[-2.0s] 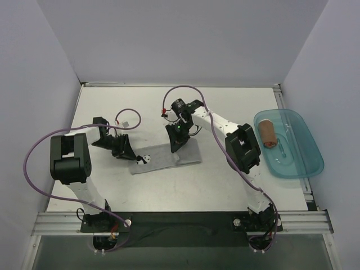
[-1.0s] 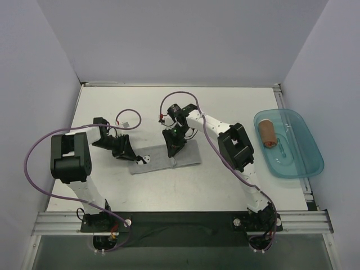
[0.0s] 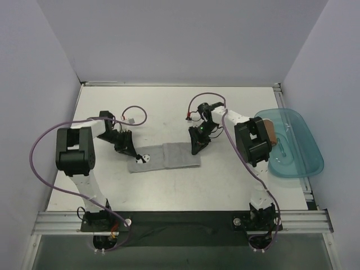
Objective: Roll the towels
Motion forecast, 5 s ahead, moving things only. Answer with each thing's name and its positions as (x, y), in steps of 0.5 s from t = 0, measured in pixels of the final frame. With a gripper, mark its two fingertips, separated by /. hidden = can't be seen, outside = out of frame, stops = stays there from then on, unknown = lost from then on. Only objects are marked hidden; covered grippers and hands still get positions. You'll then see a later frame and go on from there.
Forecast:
robot's left gripper: (136, 155)/(137, 155) (145, 130)/(148, 130) (138, 152)/(144, 152) (143, 144)/(147, 143) (150, 138)/(154, 137) (153, 149)/(156, 148) (157, 158)/(158, 158) (143, 140)/(151, 147) (150, 174)/(152, 187) (160, 186)/(159, 193) (160, 188)/(160, 189)
robot's right gripper: (193, 154)/(194, 154) (179, 166)/(182, 166) (194, 155)/(200, 154) (192, 170)/(194, 170) (184, 175)/(187, 174) (174, 152)/(177, 152) (176, 158)/(177, 158) (171, 170)/(173, 170) (167, 182)/(169, 181) stops

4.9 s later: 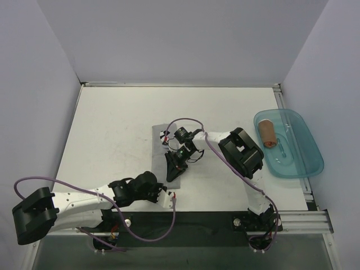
grey panda towel: (166, 156) (166, 164) (166, 166) (166, 163) (167, 161) (167, 159) (167, 157) (166, 157) (163, 157) stops
robot's left gripper: (161, 187)/(160, 189) (160, 195)/(160, 195) (163, 187)/(163, 187) (161, 170)/(161, 170) (162, 166)/(162, 166) (162, 166)/(162, 166) (162, 164)/(162, 164) (155, 159)/(156, 163) (166, 163)/(168, 175) (160, 176)/(161, 183) (159, 178)/(159, 179)
robot's right gripper: (168, 180)/(169, 180) (164, 164)/(165, 164) (166, 168)/(168, 168) (166, 169)/(168, 168) (168, 162)/(170, 162) (179, 145)/(181, 146) (171, 163)/(173, 164) (173, 165)/(174, 166) (169, 166)/(172, 167) (169, 166)/(172, 167) (180, 161)/(184, 163)

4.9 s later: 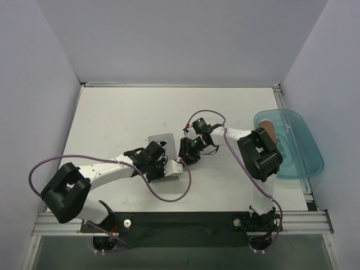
robot's left gripper: (160, 177)/(160, 178) (160, 180)/(160, 180) (160, 178)/(160, 178) (160, 178)/(160, 178) (160, 177)/(160, 178) (160, 177)/(160, 177) (135, 148)/(137, 150) (127, 151)/(132, 159) (156, 165)/(156, 179) (163, 165)/(161, 176) (163, 174)/(162, 176)
robot's right gripper: (176, 164)/(180, 166) (192, 155)/(200, 152) (197, 162)/(202, 151) (174, 178)/(174, 165) (169, 185)/(167, 172) (167, 176)/(167, 174) (170, 176)/(170, 174) (168, 174)/(169, 174) (167, 173)/(168, 173) (168, 172)/(169, 173) (170, 170)/(172, 171)

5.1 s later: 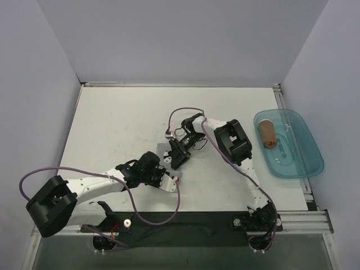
grey panda towel: (168, 161) (169, 163) (168, 164) (168, 165) (168, 165) (168, 165) (162, 169) (162, 175) (164, 177) stops
robot's left gripper: (162, 176)/(162, 178) (164, 177)/(163, 179) (164, 174)/(164, 175) (164, 175)/(164, 175) (164, 174)/(165, 175) (164, 174)/(164, 174) (154, 161)/(155, 162) (126, 134)/(130, 138) (123, 137)/(131, 150) (153, 177)/(151, 194) (163, 176)/(161, 189)
robot's right gripper: (172, 167)/(174, 168) (192, 137)/(195, 136) (209, 156)/(213, 150) (198, 180)/(201, 166) (172, 181)/(171, 167) (171, 176)/(170, 171) (165, 178)/(165, 174) (164, 184)/(164, 182) (166, 187)/(167, 187) (167, 182)/(168, 183) (167, 182)/(168, 183)

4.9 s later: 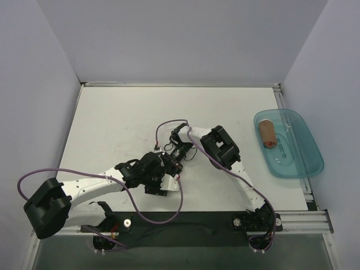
grey panda towel: (166, 177) (167, 177) (168, 174) (167, 172) (167, 170) (167, 170) (166, 169) (164, 172) (164, 174) stops
robot's left gripper: (163, 176)/(160, 190) (164, 180)/(164, 184) (166, 178)/(165, 181) (165, 175)/(164, 177) (165, 174)/(165, 175) (165, 174)/(165, 174) (164, 173)/(165, 174) (150, 153)/(151, 156) (128, 150)/(132, 156) (148, 163)/(147, 178) (161, 168)/(157, 182)
robot's right gripper: (167, 182)/(168, 183) (168, 182)/(169, 182) (177, 159)/(181, 159) (197, 145)/(200, 143) (188, 168)/(191, 158) (172, 180)/(172, 167) (171, 174)/(171, 170) (168, 176)/(168, 172) (169, 176)/(169, 174) stops

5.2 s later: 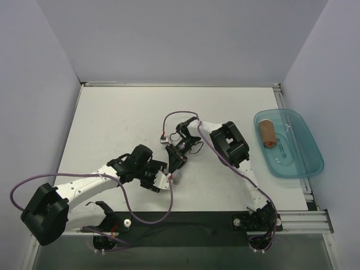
grey panda towel: (166, 174) (166, 173) (168, 169) (169, 165) (169, 167) (169, 170) (168, 170) (168, 168) (168, 166) (178, 158) (227, 127)
robot's left gripper: (162, 169)/(158, 183) (165, 171)/(164, 175) (167, 166)/(166, 170) (166, 163)/(166, 166) (167, 163)/(167, 165) (167, 166)/(167, 167) (166, 167)/(166, 168) (166, 167)/(166, 168) (162, 162)/(163, 164) (134, 139)/(140, 145) (134, 136)/(144, 148)
robot's right gripper: (170, 174)/(171, 175) (171, 173)/(172, 174) (183, 159)/(188, 158) (199, 151)/(203, 148) (191, 177)/(193, 166) (173, 176)/(175, 163) (170, 173)/(172, 159) (172, 174)/(174, 163) (171, 172)/(172, 166) (179, 168)/(181, 162) (228, 134)/(233, 131)

